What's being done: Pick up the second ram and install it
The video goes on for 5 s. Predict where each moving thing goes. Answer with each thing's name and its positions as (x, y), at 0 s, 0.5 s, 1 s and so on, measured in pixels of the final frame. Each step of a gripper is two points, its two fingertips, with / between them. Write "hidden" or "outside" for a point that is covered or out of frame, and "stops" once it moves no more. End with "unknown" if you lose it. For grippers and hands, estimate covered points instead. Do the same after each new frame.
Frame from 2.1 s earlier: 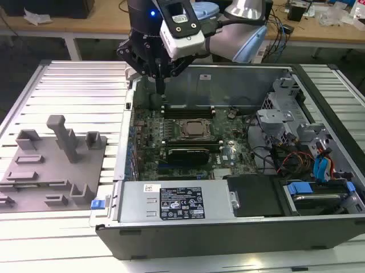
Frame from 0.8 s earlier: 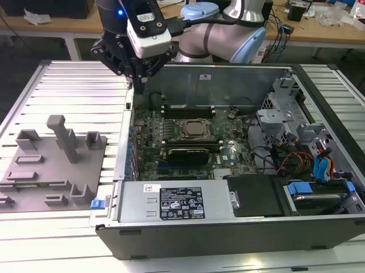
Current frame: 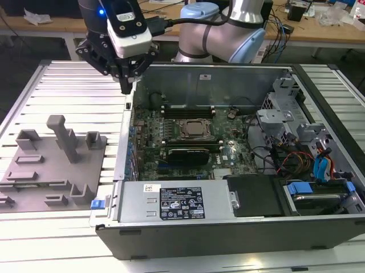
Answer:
gripper: (123, 95)/(123, 95) (115, 95)/(114, 95) (107, 95)/(107, 95) (98, 95)/(97, 95) (90, 95)/(89, 95) (82, 95)/(82, 95) (76, 95)/(76, 95) (67, 95)/(67, 95) (55, 95)/(54, 95) (43, 95)/(43, 95) (34, 95)/(34, 95)

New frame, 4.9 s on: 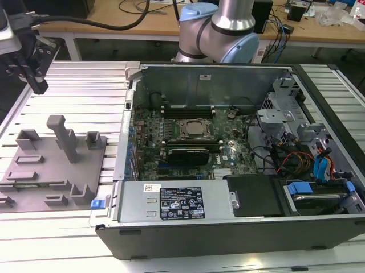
gripper: (36, 95)/(35, 95) (28, 95)/(28, 95) (22, 95)/(22, 95) (15, 95)/(15, 95) (7, 95)/(7, 95) (1, 95)/(0, 95) outside outside outside stops

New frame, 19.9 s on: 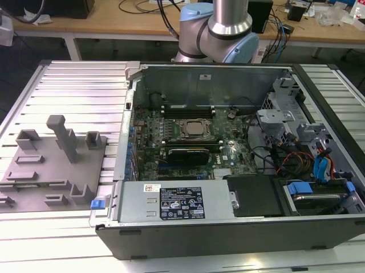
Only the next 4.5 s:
gripper: outside outside outside outside outside outside outside outside outside (2, 140)/outside

